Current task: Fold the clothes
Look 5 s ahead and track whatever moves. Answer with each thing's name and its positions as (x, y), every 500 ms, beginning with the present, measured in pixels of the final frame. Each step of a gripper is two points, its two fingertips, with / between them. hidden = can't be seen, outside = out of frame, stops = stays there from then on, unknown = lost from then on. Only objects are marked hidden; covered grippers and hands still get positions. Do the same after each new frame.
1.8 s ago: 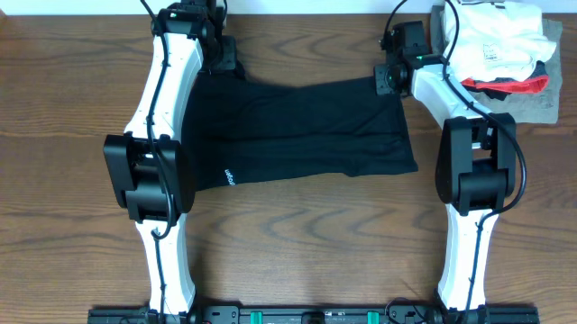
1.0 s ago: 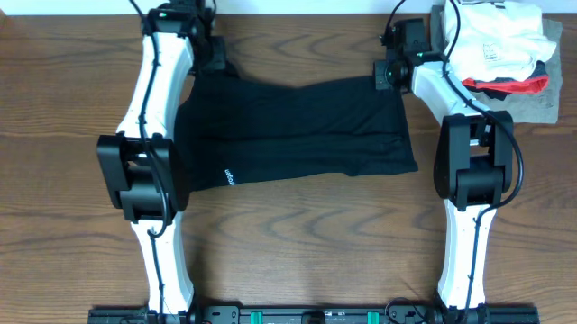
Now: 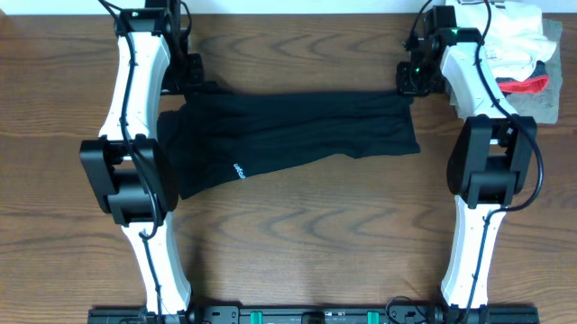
black garment with white logo: (272, 131) (271, 137) (271, 139) (271, 140) (270, 141) (267, 142) (266, 142) (266, 142) (266, 142) (284, 140) (289, 138)
robot's left gripper: (185, 93)/(186, 93) (182, 120)/(183, 120) (188, 167)/(189, 167) (191, 172)/(192, 172) (186, 162)/(188, 162) (153, 162)/(194, 153) (102, 129)/(143, 106) (84, 137)/(123, 110) stops
robot's right gripper: (404, 93)/(404, 93) (407, 92)/(407, 92) (407, 91)/(407, 91) (406, 91)/(406, 91) (404, 122)/(408, 122) (402, 117)/(424, 118) (402, 116)/(422, 116) (396, 127)/(413, 125) (391, 134)/(391, 134) (419, 122)/(419, 122) (414, 109)/(414, 109)

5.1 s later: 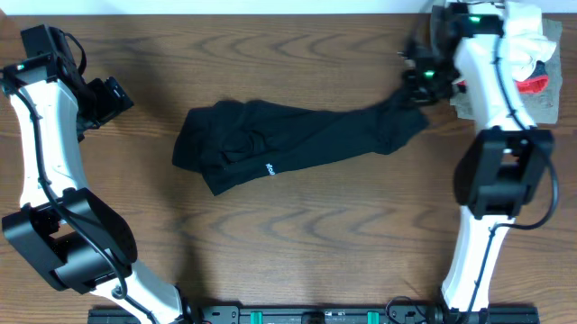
black garment with white logo: (288, 138) (270, 140) (266, 140) (266, 140) (266, 140) (266, 140) (266, 140) (268, 140) (270, 140) (273, 140) (282, 140)
robot's left gripper: (84, 136)/(123, 110) (84, 136)/(123, 110) (84, 136)/(123, 110) (84, 136)/(123, 110) (84, 135)/(122, 109) (107, 124)/(147, 103) (157, 142)/(194, 131) (171, 149)/(203, 146) (191, 151)/(216, 149) (205, 142)/(223, 140) (237, 141)/(246, 142)
robot's right gripper: (398, 106)/(398, 106) (328, 117)/(328, 117) (302, 121)/(322, 113) (310, 128)/(316, 125) (289, 150)/(289, 150) (286, 102)/(295, 99) (333, 92)/(348, 89) stops

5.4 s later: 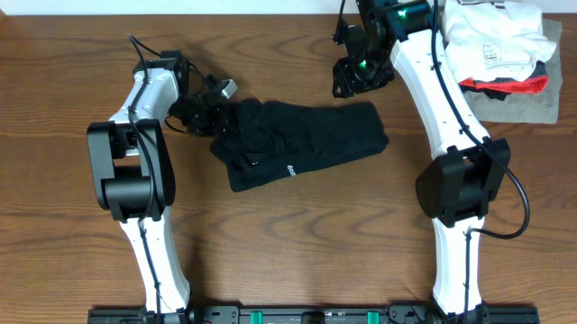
black garment with white logo: (293, 140) (274, 138) (223, 133) (244, 131) (264, 127) (269, 126) (272, 126) (275, 127) (283, 128) (290, 128) (290, 127)
robot's left gripper: (237, 134)/(238, 134) (201, 133)/(202, 132) (178, 118)/(178, 117) (239, 112)/(240, 112) (262, 99)/(263, 99) (265, 99)/(265, 99) (265, 99)/(265, 99) (290, 101)/(291, 101) (316, 104)/(318, 105) (297, 95)/(334, 107) (201, 57)/(248, 59)
robot's right gripper: (336, 93)/(353, 89) (337, 94)/(355, 89) (337, 92)/(355, 87) (337, 90)/(355, 85) (337, 97)/(354, 93) (327, 123)/(327, 123) (320, 135)/(320, 135) (320, 142)/(320, 142) (320, 142)/(320, 142) (321, 141)/(321, 141) (342, 120)/(348, 122)

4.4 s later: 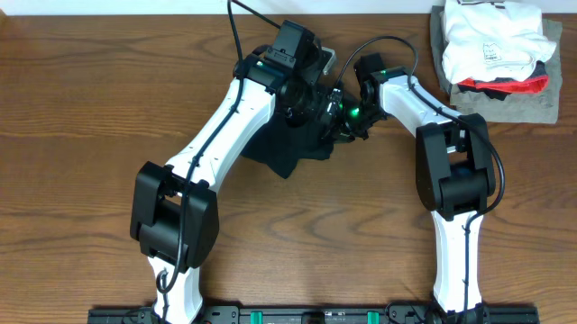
black garment with white logo: (289, 129) (290, 127) (290, 126) (290, 126) (291, 126) (291, 127) (291, 127) (291, 127) (297, 121) (315, 118) (323, 118)
robot's left gripper: (301, 97)/(338, 109) (224, 57)/(269, 62) (157, 70)/(203, 64) (152, 71)/(199, 66) (152, 72)/(199, 67) (155, 79)/(201, 74) (158, 84)/(203, 79) stops
robot's right gripper: (321, 141)/(321, 141) (338, 130)/(340, 131) (324, 103)/(341, 102) (293, 128)/(307, 115) (320, 127)/(320, 127) (346, 136)/(346, 136) (339, 113)/(358, 107) (316, 114)/(328, 108) (324, 99)/(324, 99) (363, 102)/(363, 102) (349, 123)/(366, 126)

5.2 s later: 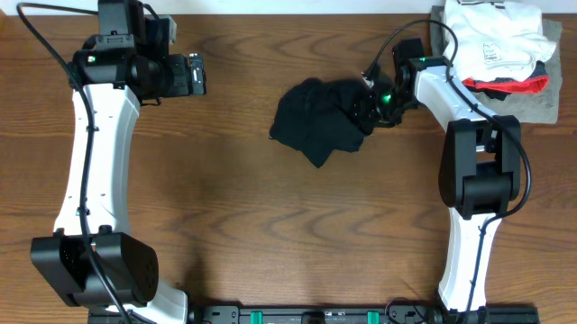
black garment with white logo: (322, 118) (313, 119) (330, 94) (358, 38) (464, 2) (494, 1) (482, 14) (508, 37) (512, 37) (511, 38) (503, 41)
robot's right gripper: (345, 121)/(360, 124) (337, 126)/(337, 126) (350, 79)/(350, 79) (387, 17)/(388, 17) outside outside (509, 10)/(509, 11) (533, 52)/(545, 71) (575, 22)/(575, 22) outside (505, 30)/(505, 30)

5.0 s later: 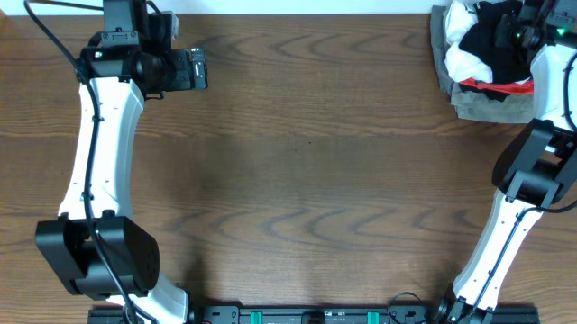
robot's left gripper: (160, 76)/(204, 72) (161, 77)/(205, 73) (161, 77)/(205, 73) (161, 77)/(205, 73) (161, 77)/(205, 73) (160, 77)/(204, 73) (160, 77)/(205, 73) (161, 77)/(205, 73) (161, 77)/(205, 73) (161, 77)/(205, 73) (163, 53)/(209, 52)
robot's right gripper: (505, 30)/(505, 30) (506, 20)/(523, 23) outside outside outside (450, 125)/(508, 121) (429, 172)/(481, 169) (428, 180)/(479, 177) stops

